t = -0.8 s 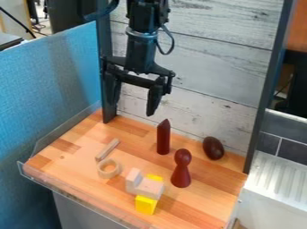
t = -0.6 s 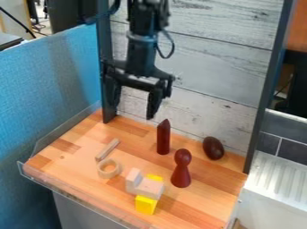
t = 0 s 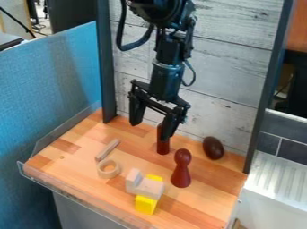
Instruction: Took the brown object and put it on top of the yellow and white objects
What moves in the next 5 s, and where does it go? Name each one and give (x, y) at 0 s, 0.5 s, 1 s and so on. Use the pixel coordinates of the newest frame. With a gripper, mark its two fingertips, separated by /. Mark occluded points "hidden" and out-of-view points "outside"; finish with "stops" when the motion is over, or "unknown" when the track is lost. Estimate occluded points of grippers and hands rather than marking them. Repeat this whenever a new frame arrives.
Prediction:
brown wooden pawn: (181, 169) (181, 169) (181, 169) (181, 169) (181, 169) (181, 169) (181, 169) (184, 168) (184, 160) (178, 147) (155, 150)
black robot gripper: (133, 125)/(163, 141) (139, 116)/(169, 129) (144, 118)/(174, 128) (152, 138)/(183, 151) (156, 146)/(186, 160) (162, 146)/(191, 160) (166, 149)/(194, 164) (169, 154)/(194, 164) (170, 150)/(192, 157) (162, 136)/(185, 144) (139, 139)/(162, 147)

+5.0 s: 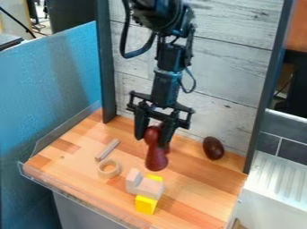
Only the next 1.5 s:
brown wooden pawn: (155, 150) (150, 162) (148, 168) (146, 173)
black robot gripper: (139, 139)/(162, 147) (134, 150)/(157, 159) (133, 156)/(156, 165) (132, 162)/(155, 171)

